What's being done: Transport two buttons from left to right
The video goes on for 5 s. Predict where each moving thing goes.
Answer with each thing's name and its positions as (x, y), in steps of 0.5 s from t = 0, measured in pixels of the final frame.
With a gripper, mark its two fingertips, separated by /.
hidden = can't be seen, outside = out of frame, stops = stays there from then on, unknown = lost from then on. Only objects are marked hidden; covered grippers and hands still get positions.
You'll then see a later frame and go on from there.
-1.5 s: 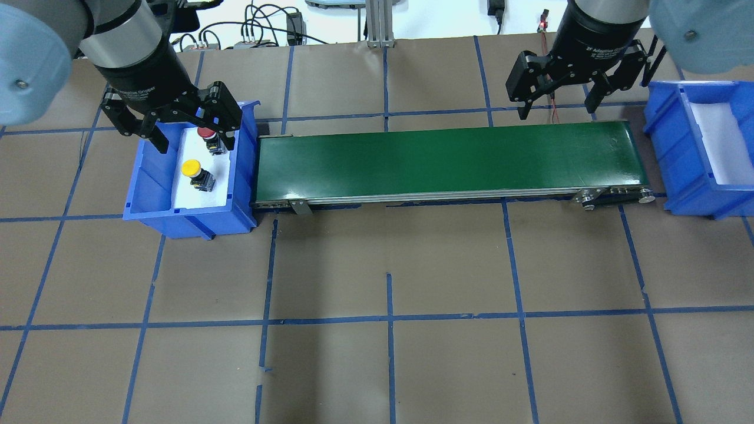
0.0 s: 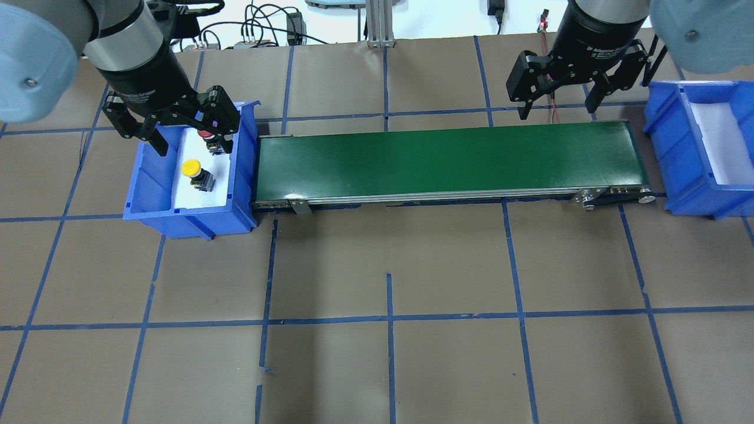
yellow push button: (197, 174) (197, 174) (197, 174) (197, 174) (197, 174) (197, 174) (194, 159) (189, 141) (229, 129) (255, 132) (274, 140)
robot's left gripper: (168, 151)/(227, 148) (153, 134)/(203, 132) (155, 140)/(197, 138) (169, 156)/(209, 156) (180, 167)/(217, 167) (190, 173)/(212, 173) (188, 162)/(203, 162) (181, 144)/(197, 144) (223, 125)/(239, 129) (269, 125)/(282, 133) (285, 128)/(293, 140)

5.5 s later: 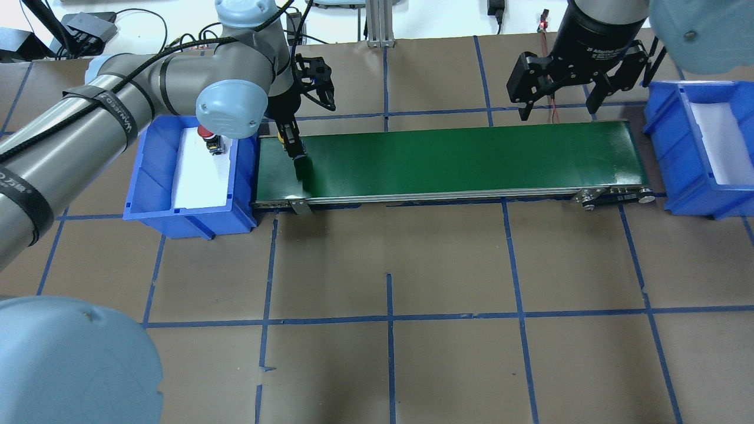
yellow push button: (292, 147) (297, 147) (302, 146) (307, 145) (314, 144) (320, 144) (328, 144) (336, 144) (342, 143) (349, 143) (355, 143)
robot's left gripper: (290, 136)/(294, 150) (293, 141)/(295, 154) (291, 131)/(298, 157) (271, 102)/(294, 135) (201, 83)/(240, 103) (156, 98)/(198, 105) (166, 114)/(207, 110) (175, 129)/(215, 119) (191, 139)/(219, 130) (199, 136)/(214, 132) (177, 124)/(193, 120)

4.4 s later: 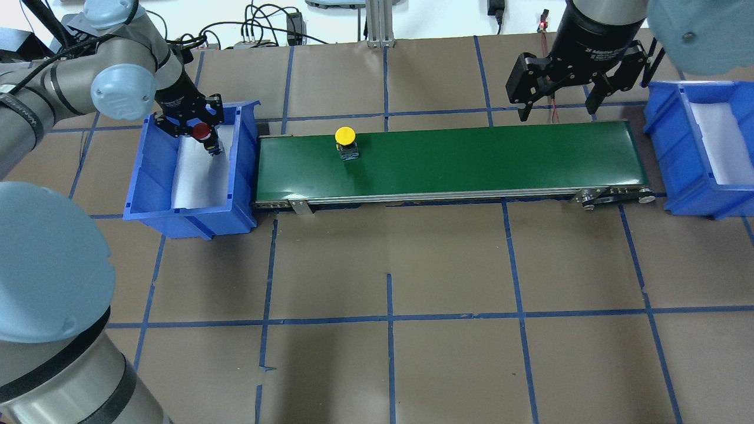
yellow push button: (348, 143) (354, 143) (360, 143) (366, 142) (372, 141) (380, 141) (386, 141) (391, 141) (398, 141) (405, 141) (412, 141)
red push button: (207, 138) (214, 128) (221, 119) (243, 120) (278, 130) (293, 143) (301, 146) (304, 149) (314, 155) (320, 154) (326, 153)
robot's left gripper: (200, 138)/(214, 133) (182, 126)/(198, 122) (189, 115)/(206, 113) (248, 116)/(264, 120) (284, 128)/(294, 139) (293, 136)/(298, 149) (303, 142)/(305, 155) (306, 139)/(311, 160) (295, 114)/(313, 149) (221, 104)/(261, 127) (143, 124)/(199, 130)
robot's right gripper: (524, 116)/(586, 110) (524, 116)/(586, 110) (525, 115)/(587, 108) (519, 119)/(578, 112) (514, 124)/(567, 114) (535, 132)/(573, 108) (546, 145)/(562, 108) (550, 148)/(553, 107) (544, 154)/(541, 115) (540, 158)/(536, 120) (539, 159)/(535, 122)

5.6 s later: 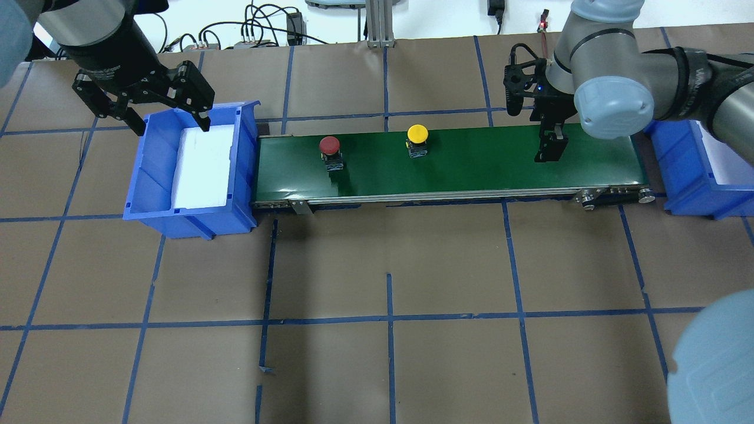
yellow push button: (417, 141) (425, 141) (432, 140) (439, 140) (446, 140) (452, 139) (458, 139) (464, 139) (469, 139) (475, 138) (481, 138)
red push button: (331, 153) (339, 153) (346, 152) (353, 152) (359, 152) (366, 152) (372, 151) (378, 151) (383, 151) (389, 151) (395, 150)
robot's right gripper: (539, 158)/(535, 120) (541, 157)/(537, 118) (542, 159)/(538, 121) (542, 155)/(538, 117) (543, 154)/(539, 116) (553, 153)/(547, 115) (567, 156)/(561, 118) stops

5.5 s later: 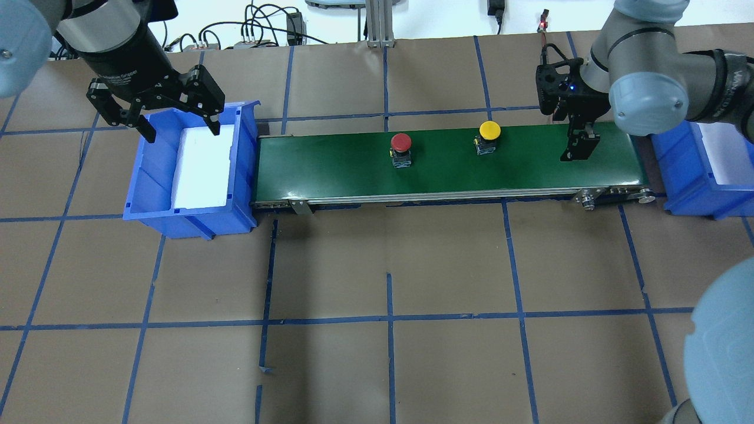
yellow push button: (488, 138) (493, 137) (498, 137) (505, 137) (511, 137) (517, 136) (523, 135) (529, 135) (534, 135) (540, 135) (559, 126)
red push button: (401, 150) (406, 150) (412, 150) (419, 150) (425, 149) (430, 148) (437, 148) (443, 148) (449, 148) (455, 148) (461, 147)
robot's right gripper: (565, 157)/(558, 120) (565, 157)/(558, 120) (565, 157)/(558, 119) (565, 155)/(557, 117) (562, 155)/(555, 118) (554, 151)/(546, 114) (550, 151)/(542, 114) (549, 153)/(541, 116) (548, 155)/(539, 119) (547, 157)/(539, 123) (553, 146)/(549, 132)

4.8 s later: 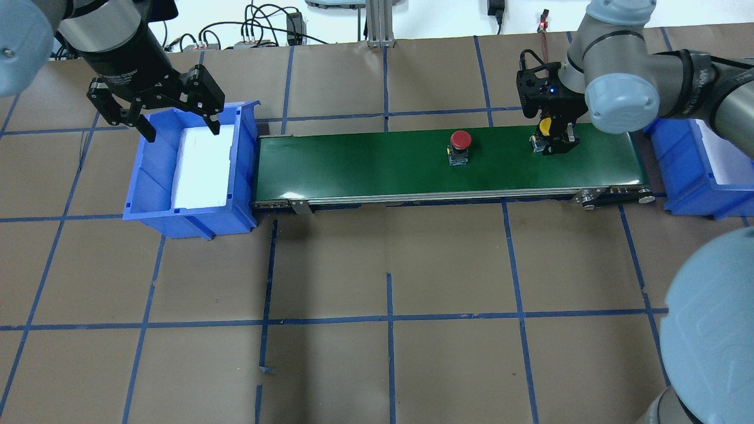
yellow push button: (543, 134) (584, 113) (647, 92) (727, 115) (740, 139) stops
red push button: (459, 147) (464, 147) (470, 147) (479, 146) (486, 146) (492, 146) (498, 146) (506, 145) (513, 145) (519, 145) (524, 145)
robot's right gripper: (549, 152)/(543, 130) (571, 129)/(568, 115) (683, 100)/(679, 85) (750, 126)/(744, 111) (742, 151)/(737, 137) outside/(743, 122) (732, 123)/(714, 83) (642, 126)/(630, 87) (581, 142)/(575, 104) (565, 147)/(561, 110) (557, 153)/(552, 117)

